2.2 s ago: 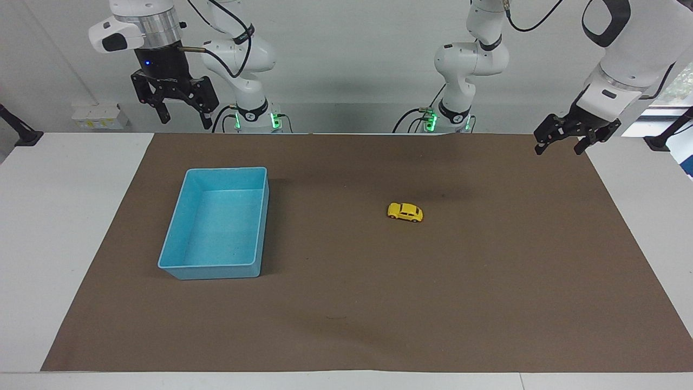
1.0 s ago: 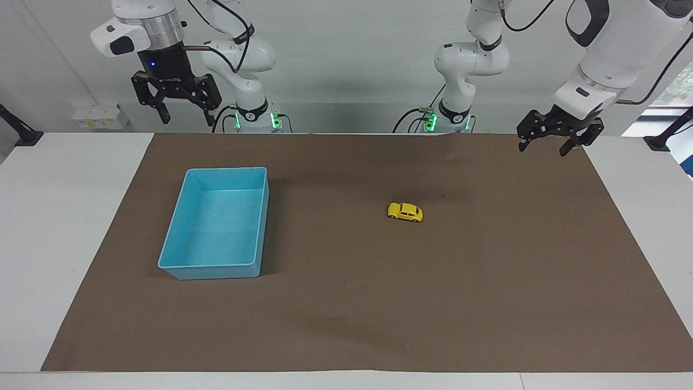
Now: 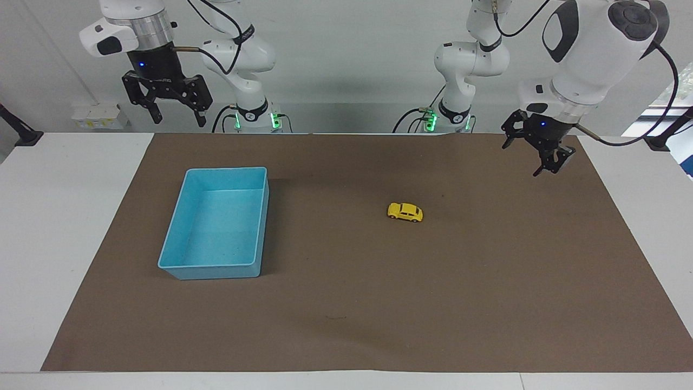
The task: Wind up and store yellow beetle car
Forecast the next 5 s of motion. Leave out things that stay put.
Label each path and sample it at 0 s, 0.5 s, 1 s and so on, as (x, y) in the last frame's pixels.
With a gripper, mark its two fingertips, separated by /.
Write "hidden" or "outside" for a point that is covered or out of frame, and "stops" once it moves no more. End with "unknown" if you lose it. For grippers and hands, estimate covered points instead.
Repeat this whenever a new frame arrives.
yellow beetle toy car: (405, 212) (405, 212) (405, 212) (405, 212) (405, 212) (405, 212) (405, 212) (405, 212) (404, 212) (407, 213) (419, 217)
robot's left gripper: (508, 145)/(537, 171) (490, 166)/(510, 194) (448, 179)/(459, 206) (416, 181)/(424, 206) (398, 177)/(404, 200) (401, 185)/(407, 207) (402, 192)/(408, 214) (402, 200)/(406, 214) (402, 202)/(406, 213) (403, 202)/(406, 213) (419, 207)/(422, 219)

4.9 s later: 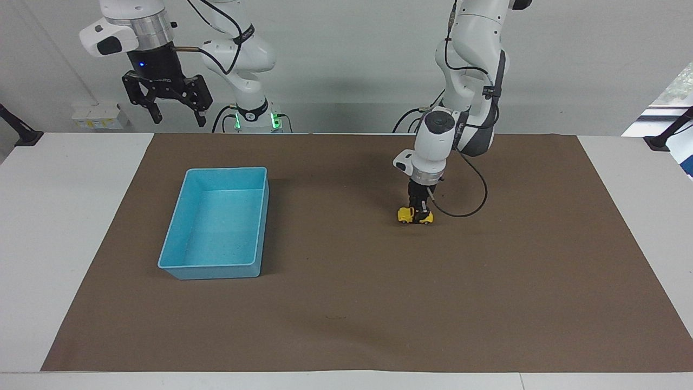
yellow beetle toy car: (415, 216) (427, 218) (437, 219) (446, 220) (391, 215) (326, 210) (314, 210) (289, 207) stops
robot's left gripper: (414, 206)/(418, 217) (427, 208)/(430, 219) (440, 209)/(443, 221) (445, 205)/(450, 222) (466, 190)/(481, 215) (486, 190)/(519, 204) (510, 181)/(547, 182) (531, 155)/(570, 155) (535, 151)/(574, 150) stops
robot's right gripper: (160, 120)/(201, 124) (160, 120)/(201, 124) (160, 120)/(201, 124) (160, 120)/(201, 124) (160, 120)/(201, 124) (160, 120)/(201, 124) (160, 120)/(202, 123) (173, 115)/(214, 117) (185, 110)/(227, 102) (210, 135)/(235, 111) (237, 166)/(247, 139)

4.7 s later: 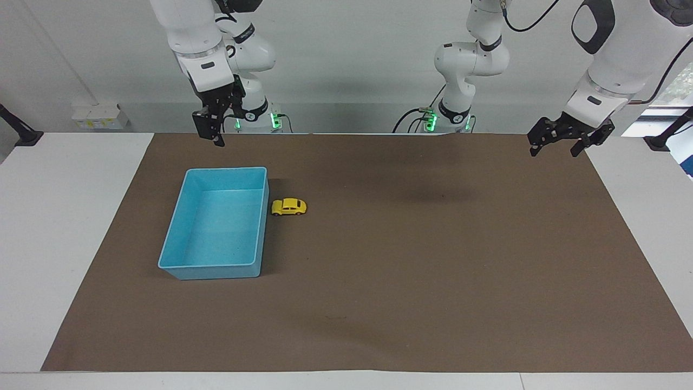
yellow beetle toy car: (289, 207) (289, 207) (289, 207) (289, 207) (289, 207) (289, 207) (289, 207) (287, 206) (295, 204) (296, 200) (270, 195)
robot's right gripper: (221, 144)/(239, 118) (250, 180)/(257, 153) (268, 203)/(273, 177) (283, 209)/(286, 184) (285, 219)/(287, 195) (293, 218)/(294, 195) (295, 216)/(296, 193) (292, 210)/(293, 196) (302, 209)/(303, 197) (294, 199)/(296, 186) (250, 203)/(252, 189)

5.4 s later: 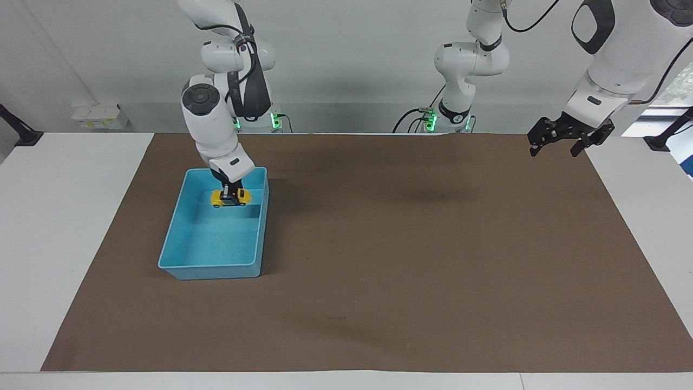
yellow beetle toy car: (231, 198) (218, 204) (224, 216) stops
robot's right gripper: (235, 202)/(237, 189) (225, 215)/(228, 202) (230, 221)/(233, 209) (232, 223)/(234, 210) (231, 226)/(235, 201) (223, 215)/(231, 188) (208, 198)/(223, 171) (194, 180)/(222, 157) (194, 168)/(233, 154) (185, 153)/(226, 150) (173, 141)/(214, 142)

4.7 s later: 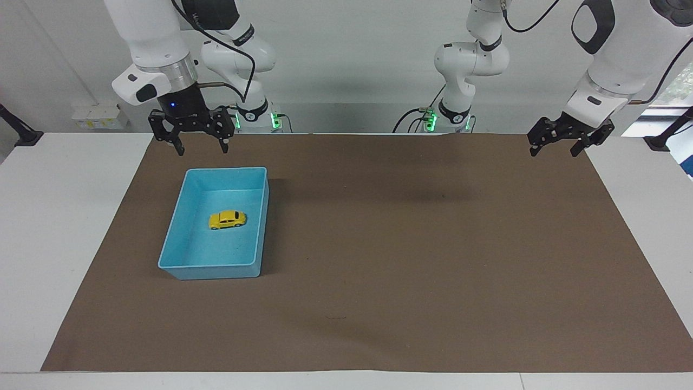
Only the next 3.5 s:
robot's right gripper: (181, 148)/(222, 147) (170, 140)/(211, 141) (169, 139)/(211, 140) (169, 136)/(210, 138) stops

